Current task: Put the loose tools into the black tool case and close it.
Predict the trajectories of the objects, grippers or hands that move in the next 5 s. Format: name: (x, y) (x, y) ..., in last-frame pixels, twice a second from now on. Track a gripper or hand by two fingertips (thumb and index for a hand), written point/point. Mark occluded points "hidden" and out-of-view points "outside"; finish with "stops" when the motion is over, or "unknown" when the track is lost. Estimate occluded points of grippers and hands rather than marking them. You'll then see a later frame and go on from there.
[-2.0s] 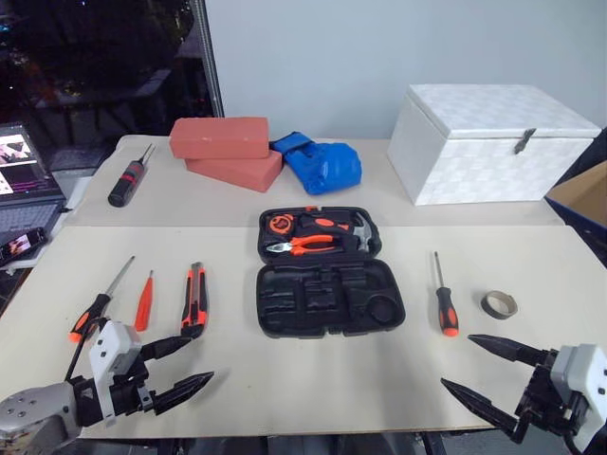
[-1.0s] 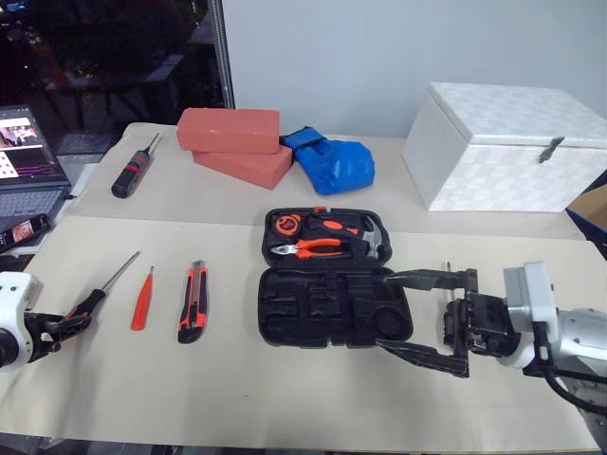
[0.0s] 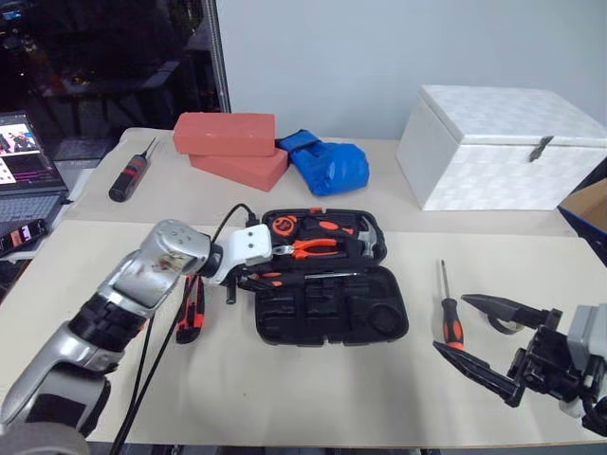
black and orange screwdriver: (299, 279) (304, 276) (309, 275) (307, 277) (311, 278) (306, 277) (305, 277) (311, 278) (307, 279) stops
black and orange screwdriver: (451, 312) (452, 312) (457, 314) (454, 314) (455, 310) (435, 279) (389, 254) (360, 290) (352, 292) stops
blue boxing glove: (326, 164) (329, 165) (335, 167) (332, 172) (336, 169) (330, 168) (328, 166) (339, 163) (335, 164) (329, 169) (332, 168)
black smartphone: (21, 236) (25, 236) (30, 236) (34, 242) (34, 238) (27, 241) stops
left gripper: (272, 277)/(276, 287) (270, 273)/(270, 284) (303, 256)/(310, 267) (313, 269)/(316, 278) (323, 262)/(324, 289) (296, 264)/(304, 296) (260, 271)/(276, 305) (244, 282)/(253, 322) (246, 283)/(255, 323) (239, 286)/(250, 322) (156, 272)/(186, 282)
right gripper: (461, 297)/(432, 342) (463, 296)/(432, 343) (466, 297)/(433, 340) (480, 297)/(442, 329) (506, 308)/(466, 321) (460, 273)/(439, 285) (394, 247)/(389, 256) (364, 282)/(361, 291) (349, 282)/(346, 291) (345, 285)/(342, 293) (354, 275)/(353, 297)

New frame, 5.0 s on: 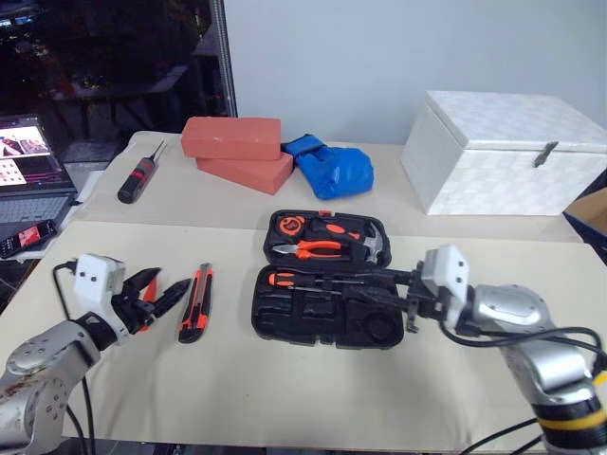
orange voltage tester pen: (149, 302) (189, 296) (265, 285) (296, 295) stops
left gripper: (161, 268)/(191, 280) (167, 288)/(192, 293) (244, 280)/(252, 294) (274, 286)/(278, 300) (274, 285)/(281, 306) (276, 287)/(283, 306) (295, 300)/(297, 304) (291, 285)/(293, 290) (300, 295)/(302, 300) (301, 286)/(303, 290) (274, 269)/(280, 274)
right gripper: (354, 274)/(355, 290) (371, 281)/(356, 337) (405, 282)/(387, 334) (436, 294)/(413, 344) (441, 296)/(416, 345) (439, 295)/(414, 344) (433, 293)/(409, 342) (431, 294)/(407, 343) (431, 295)/(407, 343) (430, 297)/(406, 345) (422, 293)/(400, 342)

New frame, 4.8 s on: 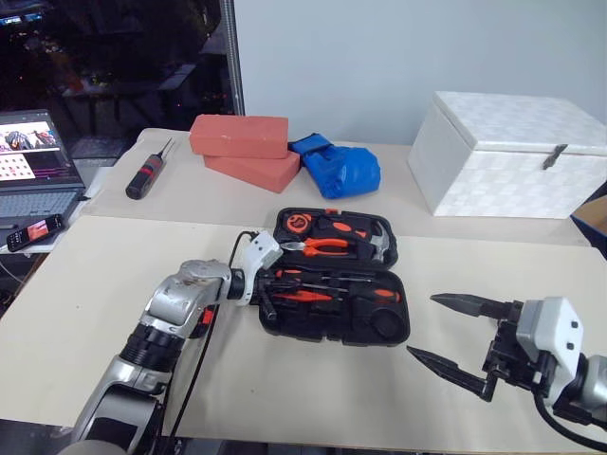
orange and black utility knife: (204, 299) (194, 302) (244, 307) (293, 311) (316, 321) (318, 321) (320, 321) (319, 323) (317, 323) stops
roll of black tape: hidden hidden hidden (516, 325) (517, 327) (519, 328) (520, 329) (519, 328) (518, 326) (518, 326) (509, 315)
black smartphone: (35, 232) (24, 238) (25, 236) (27, 234) (31, 233) (37, 232) (42, 232) (46, 235) (39, 235) (39, 235) (31, 241)
left gripper: (300, 282)/(302, 286) (223, 245)/(237, 250) (253, 270)/(266, 283) (282, 295)/(294, 317) (298, 314)/(310, 334) (303, 309)/(311, 323) (309, 304)/(312, 312) (309, 304)/(311, 309) (324, 275)/(321, 304) (344, 278)/(340, 329) (326, 282)/(324, 332)
right gripper: (430, 298)/(406, 346) (406, 283)/(387, 335) (422, 289)/(404, 341) (438, 294)/(420, 348) (447, 300)/(428, 353) (442, 298)/(422, 350) (436, 296)/(416, 348) (436, 306)/(417, 358) (515, 307)/(478, 338) (506, 320)/(491, 337) (503, 316)/(493, 319)

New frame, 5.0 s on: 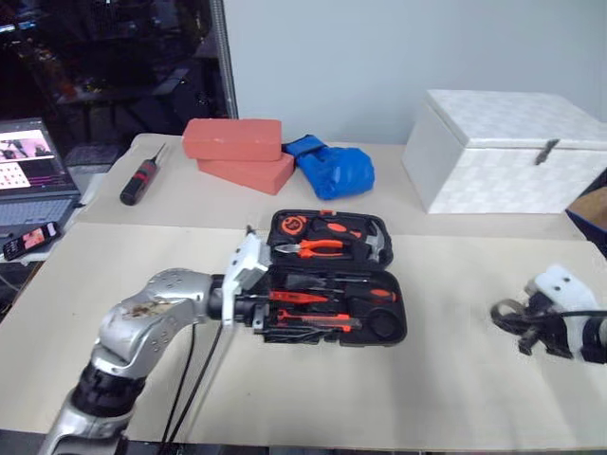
black and orange screwdriver: (308, 278) (315, 280) (313, 281) (310, 280) (308, 280) (306, 279) (302, 262) (295, 262) hidden hidden hidden
black and orange screwdriver: (358, 293) (365, 295) (363, 296) (361, 295) (360, 296) (359, 296) (352, 275) (342, 276) hidden hidden hidden
orange voltage tester pen: (298, 298) (305, 298) (303, 300) (301, 299) (299, 300) (297, 299) (293, 281) (285, 279) hidden hidden hidden
orange and black utility knife: (312, 322) (320, 323) (318, 324) (315, 324) (314, 325) (311, 324) (308, 303) (297, 302) hidden hidden hidden
roll of black tape: (509, 315) (395, 318) (391, 330) (387, 329) (386, 330) (384, 330) (378, 305) (365, 306) hidden hidden hidden
black tool case: (331, 279) (339, 280) (337, 281) (333, 280) (331, 280) (330, 280) (326, 252) (318, 255) (311, 282) (307, 283) (294, 256)
blue boxing glove: (333, 169) (343, 166) (341, 167) (337, 166) (335, 164) (333, 162) (329, 155) (326, 158) (326, 164) (325, 162) (323, 160)
black smartphone: (31, 241) (37, 230) (36, 231) (31, 233) (27, 234) (24, 232) (24, 230) (27, 233) (29, 234) (24, 233) (23, 233)
left gripper: (326, 282)/(324, 332) (287, 304)/(291, 354) (283, 297)/(295, 345) (275, 254)/(283, 279) (273, 224)/(276, 231) (276, 230)/(278, 237) (266, 208)/(268, 216) (250, 217)/(258, 231) (215, 267)/(221, 295) (222, 302)/(224, 318) (253, 274)/(254, 278)
right gripper: (503, 316)/(493, 319) (387, 322)/(381, 332) (384, 325)/(381, 337) (394, 276)/(380, 286) (397, 238)/(380, 245) (391, 236)/(386, 242) (389, 211)/(386, 217) (392, 227)/(389, 233) (400, 317)/(397, 321) (370, 333)/(368, 336) (342, 274)/(340, 279)
human hand: outside outside outside outside (25, 247)/(41, 248) (25, 228)/(44, 223) (20, 231)/(41, 231) (17, 231)/(43, 244) (32, 226)/(45, 247) (24, 230)/(36, 244) (15, 234)/(35, 243)

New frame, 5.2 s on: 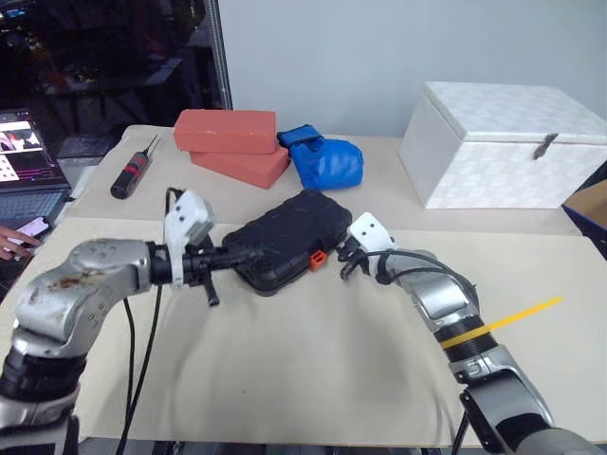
left gripper: (262, 250)/(263, 255) (244, 228)/(245, 233) (248, 231)/(249, 236) (266, 248)/(267, 252) (274, 266)/(274, 270) stops
right gripper: (339, 248)/(337, 253) (331, 252)/(330, 257) (339, 270)/(336, 274) (331, 274)/(328, 277) (323, 264)/(320, 268) (319, 255)/(317, 259) (320, 282)/(317, 285) (307, 271)/(304, 275) (321, 276)/(318, 279) (321, 269)/(319, 273) (321, 263)/(319, 266)

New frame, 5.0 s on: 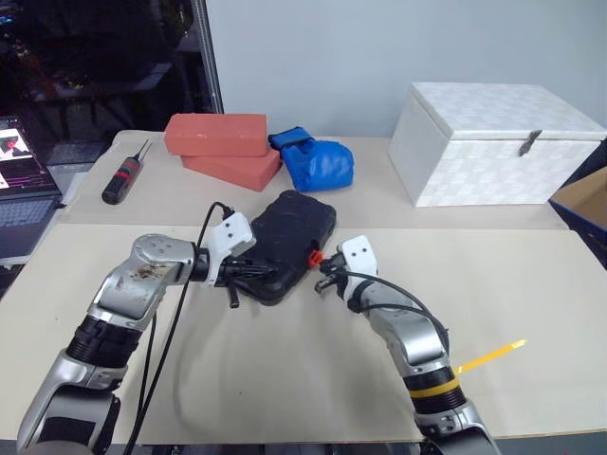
right gripper: (321, 263)/(319, 266) (311, 249)/(309, 253) (336, 265)/(334, 268) (329, 263)/(327, 267) (323, 261)/(320, 265) (322, 258)/(317, 264) (324, 259)/(316, 270) (327, 260)/(314, 276) (323, 264)/(315, 273) (318, 265)/(314, 270) (327, 265)/(312, 282)

